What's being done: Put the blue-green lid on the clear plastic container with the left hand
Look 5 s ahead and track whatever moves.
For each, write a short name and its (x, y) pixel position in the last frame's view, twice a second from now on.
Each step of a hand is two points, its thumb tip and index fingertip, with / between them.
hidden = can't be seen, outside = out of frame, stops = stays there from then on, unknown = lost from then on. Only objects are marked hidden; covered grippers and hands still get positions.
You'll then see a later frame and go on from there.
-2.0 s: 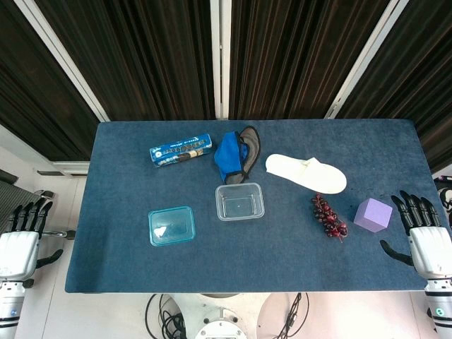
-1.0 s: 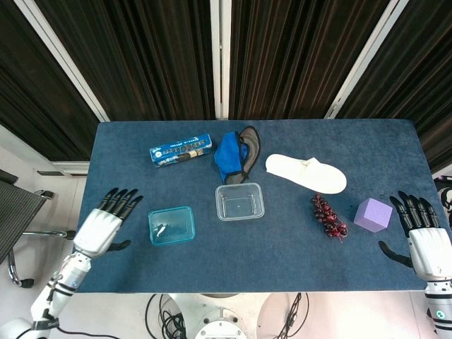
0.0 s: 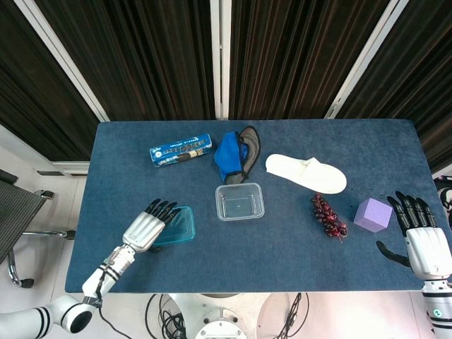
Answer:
blue-green lid: (172, 225) (171, 219) (172, 217) (172, 217) (172, 217) (173, 215) (185, 208) (222, 209) (248, 214) (240, 204) (230, 195)
left robot hand: (161, 249)/(180, 210) (155, 239)/(173, 197) (159, 235)/(177, 193) (165, 237)/(181, 197) (163, 237)/(180, 198) (163, 234)/(179, 196) (174, 228)/(192, 188) (208, 228)/(231, 188) (234, 230)/(261, 196) (228, 219)/(252, 187) (220, 213)/(238, 177)
right robot hand: (376, 242)/(388, 197) (379, 243)/(391, 198) (381, 243)/(393, 198) (382, 243)/(394, 198) (384, 244)/(397, 200) (385, 244)/(399, 199) (385, 243)/(400, 199) (388, 243)/(402, 199) stops

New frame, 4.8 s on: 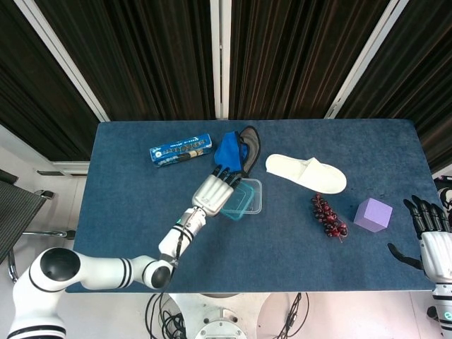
blue-green lid: (230, 197) (231, 193) (237, 194) (244, 195) stops
left robot hand: (218, 214)/(240, 180) (222, 212)/(236, 173) (233, 214)/(240, 172) (244, 216)/(246, 173) (243, 216)/(247, 174) (241, 215)/(246, 172) (240, 215)/(246, 173) (241, 215)/(246, 174) (242, 215)/(248, 174) (242, 217)/(250, 175) (244, 226)/(259, 188)
right robot hand: (388, 244)/(404, 200) (387, 244)/(402, 199) (387, 245)/(402, 201) (389, 249)/(404, 204) (391, 248)/(406, 204) stops

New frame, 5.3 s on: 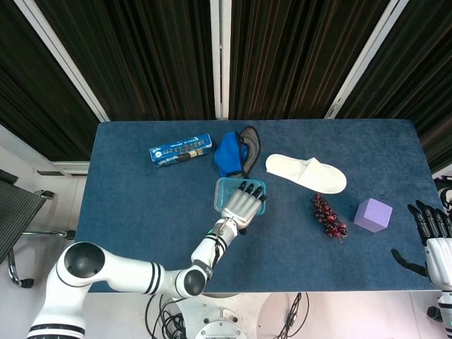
left robot hand: (245, 233)/(266, 197) (240, 230)/(260, 193) (237, 230)/(256, 192) (238, 231)/(257, 194) (233, 225)/(251, 187) (217, 217)/(233, 180) (216, 219)/(231, 181) (217, 223)/(233, 186) (211, 232)/(230, 196) (208, 236)/(227, 200) (199, 226)/(215, 189)
right robot hand: (392, 249)/(408, 206) (390, 249)/(406, 205) (390, 249)/(405, 205) (389, 250)/(405, 205) (389, 249)/(404, 204) (387, 249)/(403, 204) (387, 249)/(403, 204) (387, 249)/(402, 204) (385, 248)/(399, 204) stops
human hand: outside outside outside outside outside outside outside outside (0, 215)/(2, 230) (0, 217)/(3, 235) (3, 224)/(9, 233)

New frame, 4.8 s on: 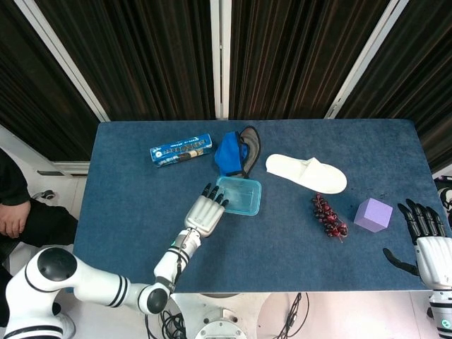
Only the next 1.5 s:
left robot hand: (208, 237)/(228, 201) (186, 211)/(195, 172) (137, 205)/(133, 165) (82, 218)/(72, 179)
right robot hand: (383, 249)/(398, 204) (381, 246)/(394, 201) (375, 243)/(387, 198) (369, 243)/(381, 198)
human hand: (0, 222)/(4, 234) (7, 226)/(17, 231) (11, 228)/(25, 229) outside

